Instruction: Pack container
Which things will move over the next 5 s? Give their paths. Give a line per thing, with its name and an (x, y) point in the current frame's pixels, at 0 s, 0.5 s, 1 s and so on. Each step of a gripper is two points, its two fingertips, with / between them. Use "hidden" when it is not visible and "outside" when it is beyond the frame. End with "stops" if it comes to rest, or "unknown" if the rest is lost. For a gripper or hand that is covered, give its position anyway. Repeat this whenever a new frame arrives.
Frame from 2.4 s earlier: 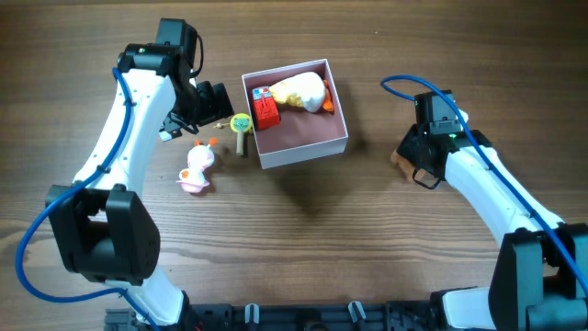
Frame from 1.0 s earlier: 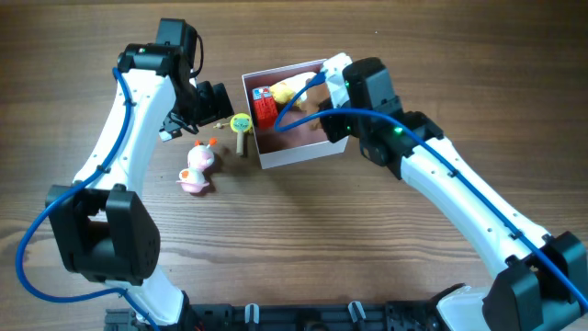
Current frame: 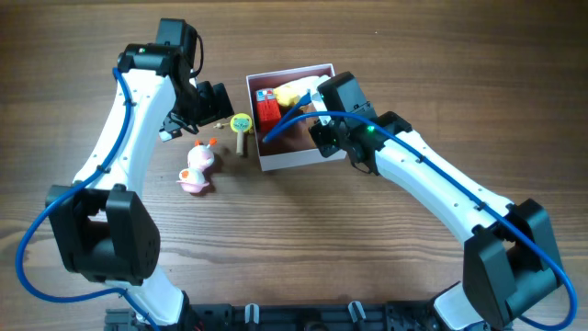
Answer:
robot's left gripper: (183, 132)/(226, 116) (183, 132)/(226, 116) (183, 132)/(226, 116) (183, 132)/(226, 116) (183, 132)/(226, 116) (183, 132)/(226, 116) (183, 132)/(226, 116) (183, 132)/(226, 116) (183, 128)/(226, 113) (183, 132)/(226, 116) (184, 168)/(225, 154)
robot's right gripper: (321, 127)/(326, 125) (323, 133)/(328, 131) (320, 128)/(325, 127) (320, 128)/(325, 126) (314, 138)/(327, 133) (304, 133)/(331, 121) (316, 106)/(351, 95) (397, 103)/(448, 106) stops

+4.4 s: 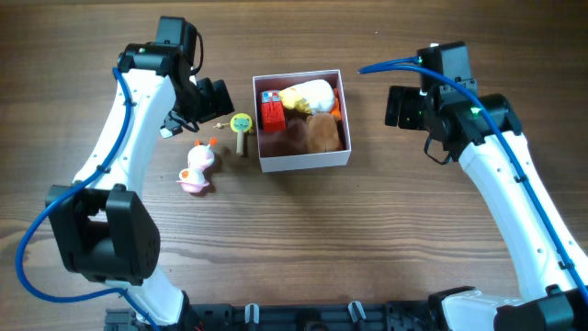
pink and white duck figurine: (197, 167) (197, 167) (197, 169) (198, 166) hidden (296, 135) stops
robot's left gripper: (183, 128)/(226, 112) (183, 161)/(225, 147) (194, 177)/(211, 171) (196, 150)/(196, 150) (285, 106)/(287, 108) (289, 136)/(291, 138) (278, 130)/(290, 139) (274, 125)/(293, 138) (201, 113)/(226, 108) (213, 138)/(238, 132) (219, 150)/(244, 144)

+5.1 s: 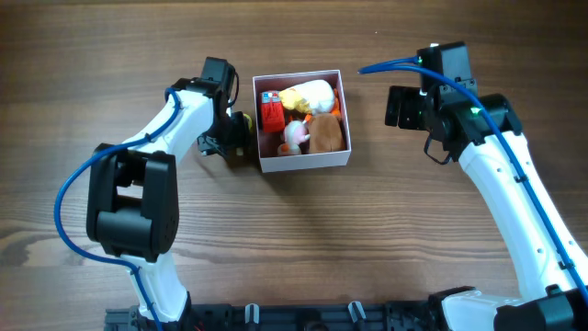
yellow rattle drum with wooden handle: (241, 131) (241, 131) hidden hidden (220, 88) (250, 104) (280, 119) (292, 127) stops
robot's left gripper: (221, 150)/(246, 145) (229, 149)/(249, 146) (230, 149)/(248, 147) (233, 145)/(235, 145) (224, 107)/(226, 107) (281, 125)/(283, 125) (279, 139)/(296, 142) (266, 122)/(293, 125) (166, 105)/(211, 93) stops

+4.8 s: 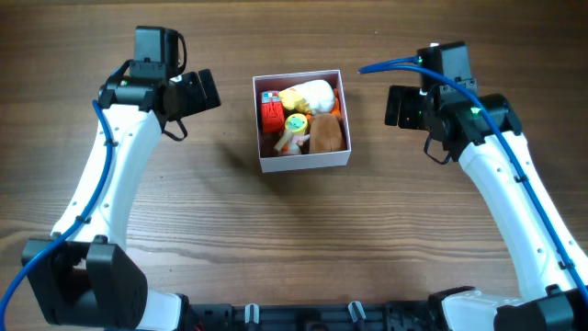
robot's left gripper: (164, 106)/(209, 93) (164, 106)/(209, 93) (164, 106)/(209, 93) (164, 106)/(209, 93) (164, 106)/(209, 93) (164, 106)/(209, 93) (164, 106)/(209, 93) (164, 106)/(209, 93) (158, 99)/(205, 85) (64, 136)/(131, 122) (54, 257)/(120, 256)
robot's right gripper: (396, 103)/(448, 106) (422, 91)/(480, 98) (490, 161)/(554, 169) (478, 185)/(530, 200) (451, 158)/(496, 166) (429, 165)/(476, 169) stops

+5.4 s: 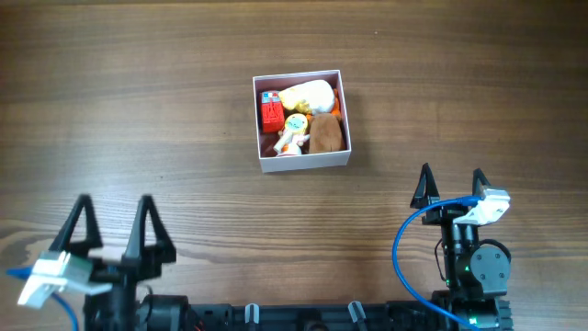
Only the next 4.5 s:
robot's left gripper: (86, 191)/(144, 191) (125, 162)/(175, 163) (139, 164)/(186, 163) (150, 169)/(194, 167) (153, 172)/(197, 170) (158, 174)/(206, 176) stops

